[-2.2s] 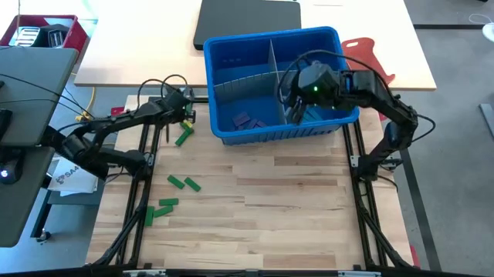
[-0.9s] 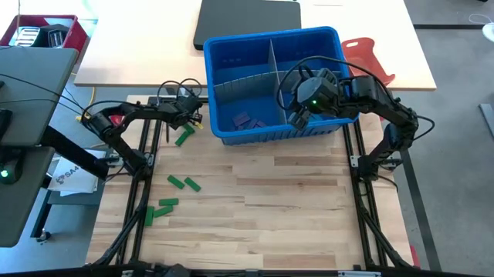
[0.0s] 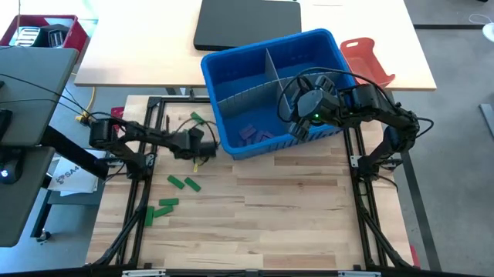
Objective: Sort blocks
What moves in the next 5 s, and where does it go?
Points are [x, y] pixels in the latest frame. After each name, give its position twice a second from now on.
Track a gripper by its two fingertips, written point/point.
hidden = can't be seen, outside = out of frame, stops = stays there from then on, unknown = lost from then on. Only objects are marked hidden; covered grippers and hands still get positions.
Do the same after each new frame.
green block: [198, 118] [198, 118] [198, 118] hidden hidden hidden [213, 146] [222, 178] [229, 187] stops
green block: hidden hidden [212, 177] [212, 177] [212, 177] [212, 177] [213, 180] [216, 195] [217, 202] stops
robot's left gripper: [191, 145]/[191, 145] [194, 162]/[194, 162] [201, 165]/[201, 165] [191, 121]/[191, 121] [197, 115]/[197, 115] [201, 123]/[201, 123] [204, 143]/[204, 143] [221, 182]/[221, 182] [217, 192]/[217, 192] [198, 174]/[198, 174] [210, 176]/[210, 176]
robot's right gripper: [291, 110]/[297, 98] [289, 115]/[295, 103] [287, 121]/[292, 109] [285, 132]/[289, 120] [286, 137]/[289, 124] [287, 137]/[290, 124] [287, 137]/[290, 124] [287, 138]/[290, 125] [287, 149]/[290, 136] [285, 155]/[288, 142] [285, 155]/[288, 142]

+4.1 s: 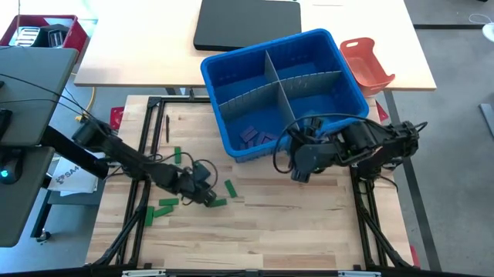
green block: hidden hidden hidden [220, 173] [221, 168] hidden hidden hidden hidden [213, 192] [213, 192]
robot's left gripper: [211, 187]/[211, 187] [200, 174]/[200, 174] [218, 182]/[218, 182] [212, 176]/[212, 176] [206, 163]/[206, 163] [197, 153]/[197, 153] [202, 148]/[202, 148] [211, 156]/[211, 156] [199, 158]/[199, 158] [177, 150]/[177, 150] [180, 157]/[180, 157]

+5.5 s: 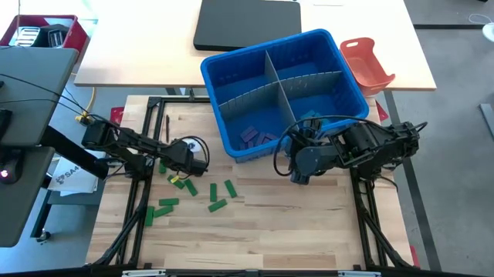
green block: [176, 182] [177, 182] [178, 182] hidden [209, 192] [209, 192] [209, 192] [212, 189] [215, 187] stops
green block: [191, 187] [191, 187] [191, 187] [190, 198] hidden [190, 203] [190, 203] [197, 202] [206, 200] stops
green block: [168, 202] [168, 202] [168, 202] [168, 202] [168, 202] hidden hidden hidden hidden hidden [194, 197]
green block: [163, 165] [166, 170] [169, 176] hidden [205, 183] stops
robot's left gripper: [169, 157]/[169, 157] [165, 161]/[165, 161] [164, 163]/[164, 163] [200, 179]/[200, 179] [193, 188]/[193, 188] [167, 203]/[167, 203] [167, 205]/[167, 205] [195, 197]/[195, 197] [180, 196]/[180, 196] [186, 198]/[186, 198] [167, 214]/[167, 214]

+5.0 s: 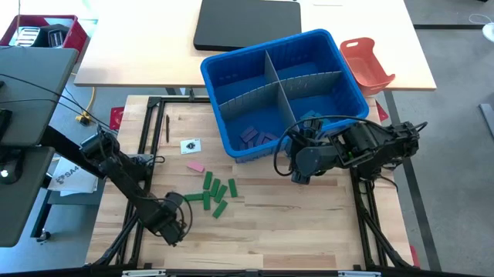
green block: [215, 187] [215, 187] [215, 187] [215, 187] [215, 187] [215, 187] [215, 187] [215, 187] [231, 186] [243, 185] [243, 185]
green block: [207, 200] [207, 200] [208, 200] [208, 200] [208, 200] [208, 200] [208, 200] [208, 200] [230, 203] [247, 205] [247, 205]
green block: [194, 197] [194, 196] [194, 196] [194, 196] [194, 196] [194, 196] [194, 196] [194, 196] [218, 197] [237, 197] [237, 197]
green block: hidden hidden [194, 202] [194, 202] [194, 202] [194, 202] [194, 202] [194, 202] [216, 203] [234, 203] [234, 203]
green block: [221, 193] [221, 193] [221, 193] [221, 193] [221, 193] [221, 193] [221, 193] [221, 193] [240, 193] [255, 193] [255, 193]
green block: [232, 188] [232, 188] [232, 188] [232, 188] [232, 188] [232, 188] [232, 188] [232, 188] [247, 186] [259, 185] [259, 185]
robot's left gripper: [167, 214]/[167, 214] [192, 205]/[192, 205] [162, 211]/[162, 211] [150, 211]/[150, 211] [178, 212]/[178, 212] [152, 217]/[152, 217] [157, 221]/[157, 221] [181, 203]/[181, 203] [206, 191]/[206, 191] [221, 192]/[221, 192] [202, 187]/[202, 187]
robot's right gripper: [286, 154]/[289, 140] [286, 154]/[288, 140] [285, 154]/[288, 140] [285, 154]/[288, 140] [285, 154]/[288, 140] [285, 154]/[288, 140] [285, 154]/[288, 140] [285, 154]/[288, 140] [285, 154]/[288, 140] [284, 154]/[287, 141] [279, 178]/[281, 167]

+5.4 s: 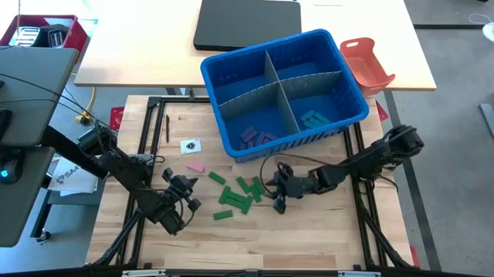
pink block: [195, 166] hidden hidden hidden [203, 188] [218, 185] [232, 182] [235, 181] [251, 131] [291, 46] [296, 33]
robot's left gripper: [198, 179]/[198, 179] [190, 168]/[191, 169] [197, 160]/[198, 170] [196, 168]/[197, 173] [212, 189]/[212, 193] [222, 184]/[221, 190] [235, 181]/[235, 187] [237, 181]/[237, 189] [216, 158]/[220, 175] [209, 156]/[214, 171] [219, 135]/[223, 147]
robot's right gripper: [261, 194]/[264, 185] [251, 190]/[255, 179] [256, 197]/[258, 186] [257, 197]/[260, 187] [251, 200]/[253, 189] [240, 195]/[241, 181] [234, 197]/[234, 183] [232, 188]/[232, 182] [250, 136]/[253, 130] [292, 56]/[296, 54] [297, 43]/[300, 39]

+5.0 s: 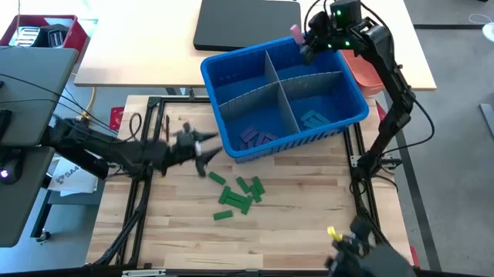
pink block: [296, 33] [292, 40] [295, 46] [297, 51] [295, 59] [292, 68] [289, 76] stops
robot's left gripper: [219, 135]/[223, 147] [214, 84]/[220, 92] [216, 77]/[223, 83] [209, 70]/[216, 74] [213, 75]/[220, 80] [215, 78]/[221, 84] [211, 106]/[215, 113] [206, 169]/[205, 177] [214, 173]/[212, 184] [217, 176]/[216, 184] [212, 173]/[212, 177]
robot's right gripper: [297, 43]/[300, 39] [292, 48]/[295, 46] [295, 56]/[298, 53] [298, 60]/[301, 58] [295, 71]/[299, 70] [294, 73]/[302, 69] [294, 56]/[302, 48] [290, 130]/[287, 115] [293, 149]/[294, 132] [293, 165]/[296, 149] [284, 165]/[289, 151]

